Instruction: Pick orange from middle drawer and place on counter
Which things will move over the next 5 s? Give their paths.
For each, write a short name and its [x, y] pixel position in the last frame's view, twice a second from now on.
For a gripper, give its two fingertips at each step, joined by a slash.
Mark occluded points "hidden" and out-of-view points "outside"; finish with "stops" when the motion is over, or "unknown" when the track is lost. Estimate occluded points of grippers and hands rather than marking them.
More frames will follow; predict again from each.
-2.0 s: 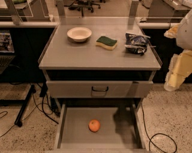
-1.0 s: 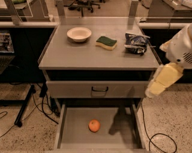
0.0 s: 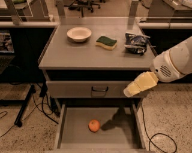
robot gripper with yellow fingers: [126, 94]/[127, 90] [117, 101]/[118, 97] [108, 108]/[110, 104] [103, 114]/[105, 109] [100, 117]/[102, 112] [93, 121]/[96, 117] [83, 127]/[86, 122] [83, 128]/[86, 123] [85, 128]/[88, 123] [86, 129]/[89, 124] [83, 129]/[86, 124]

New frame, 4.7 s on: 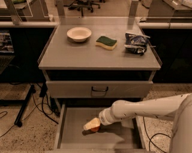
orange: [94, 126] [94, 126] [94, 126] [94, 126] [94, 126] [94, 126] [94, 126] [94, 126] [92, 126] [89, 125] [88, 121]
robot gripper with yellow fingers: [85, 128]/[88, 123] [83, 129]/[86, 124] [83, 130]/[87, 124] [85, 131]/[89, 124] [84, 131]/[89, 125] [88, 130]/[90, 124] [89, 129]/[90, 124] [89, 129]/[90, 124] [87, 130]/[88, 124] [85, 129]/[86, 123] [83, 126]/[84, 120]

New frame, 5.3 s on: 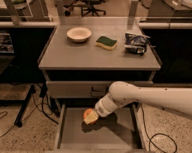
orange: [90, 116] [92, 114] [96, 108] [100, 98] [100, 88] [103, 68] [109, 53] [109, 50] [107, 47] [105, 43] [103, 41]
robot gripper with yellow fingers: [85, 122]/[86, 115] [86, 120]/[87, 113] [91, 117]/[92, 108] [93, 109]/[94, 99] [92, 99]/[94, 88] [96, 78]/[97, 69] [101, 61]/[103, 52] [101, 55]/[105, 48] [98, 51]/[104, 44] [96, 47]/[102, 40] [94, 45]/[101, 38]

